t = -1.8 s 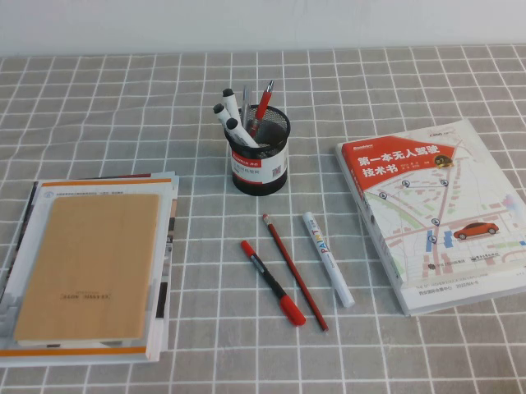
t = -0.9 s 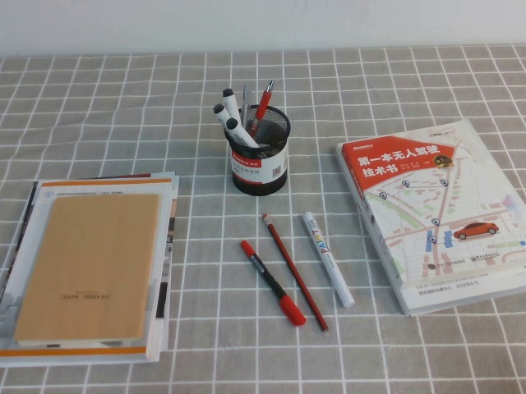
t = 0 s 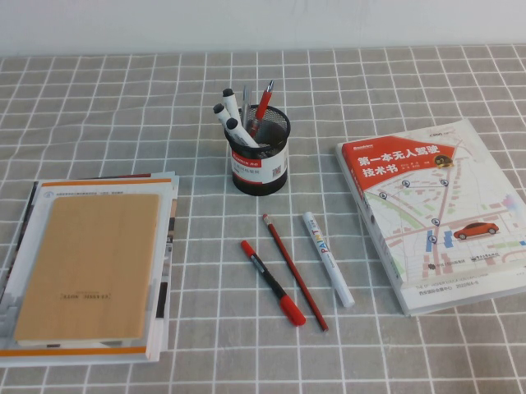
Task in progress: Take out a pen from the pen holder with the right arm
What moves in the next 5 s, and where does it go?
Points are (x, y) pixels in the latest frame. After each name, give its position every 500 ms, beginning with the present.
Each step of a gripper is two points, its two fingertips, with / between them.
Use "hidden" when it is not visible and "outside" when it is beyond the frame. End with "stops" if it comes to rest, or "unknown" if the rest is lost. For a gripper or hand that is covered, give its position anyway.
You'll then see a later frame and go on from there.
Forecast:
black robot gripper: outside outside outside outside (301, 197)/(311, 189) (262, 171)/(283, 144) (237, 160)/(260, 129) (222, 154)/(251, 126) (214, 146)/(244, 120) (215, 140)/(244, 115) (219, 136)/(242, 113)

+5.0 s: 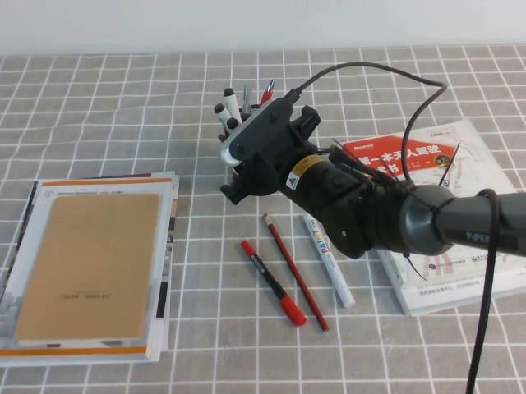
whiteboard marker with black cap: (251, 150) (251, 150) (251, 149) (252, 148) (253, 143) (256, 111) (283, 133) (326, 203) (343, 247) (317, 263) (312, 260)
black robot gripper: (219, 136)/(242, 113) (224, 129)/(240, 114) (226, 130)/(241, 117) (227, 129)/(241, 115) (228, 124)/(243, 110) (229, 85)/(244, 72) (255, 95)/(270, 83) (298, 152)/(312, 141) (312, 199)/(327, 192) (290, 226)/(306, 218) (283, 227)/(299, 219)

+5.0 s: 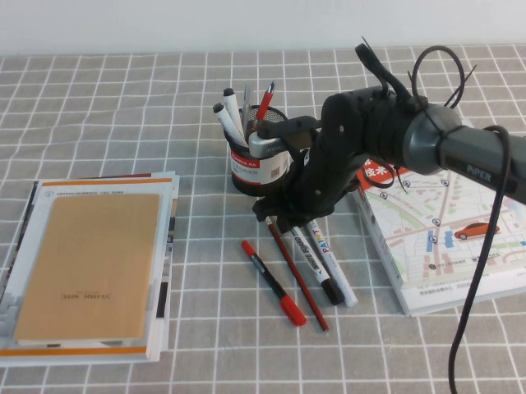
black robot gripper: (283, 227)/(299, 219) (282, 227)/(301, 219) (307, 216)/(326, 207) (368, 251)/(383, 235) (463, 340)/(462, 297) (500, 378)/(484, 310) outside outside outside outside outside

